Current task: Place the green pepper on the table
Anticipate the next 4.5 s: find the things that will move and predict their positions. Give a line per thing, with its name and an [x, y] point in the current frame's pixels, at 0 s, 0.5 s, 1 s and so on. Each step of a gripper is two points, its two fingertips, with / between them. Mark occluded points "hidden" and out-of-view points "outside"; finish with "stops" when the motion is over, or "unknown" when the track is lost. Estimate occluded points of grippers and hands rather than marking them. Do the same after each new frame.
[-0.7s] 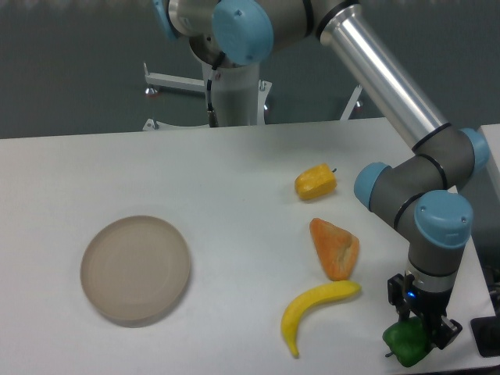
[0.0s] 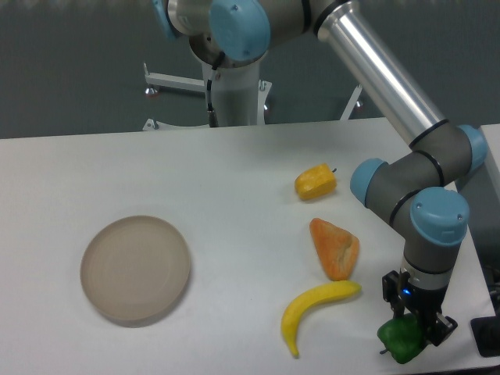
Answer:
green pepper: [402, 339] [342, 280] [282, 221] [248, 207] [237, 214] [238, 220] [241, 223] [243, 223] [245, 223] [247, 223]
gripper: [421, 343]/[402, 325] [383, 290]/[364, 273] [299, 221]/[283, 206] [255, 209]/[243, 194] [250, 215]/[238, 201] [254, 227]/[242, 212] [256, 228]/[242, 210] [270, 231]/[246, 202] [319, 240]/[289, 212] [386, 266]/[352, 236]

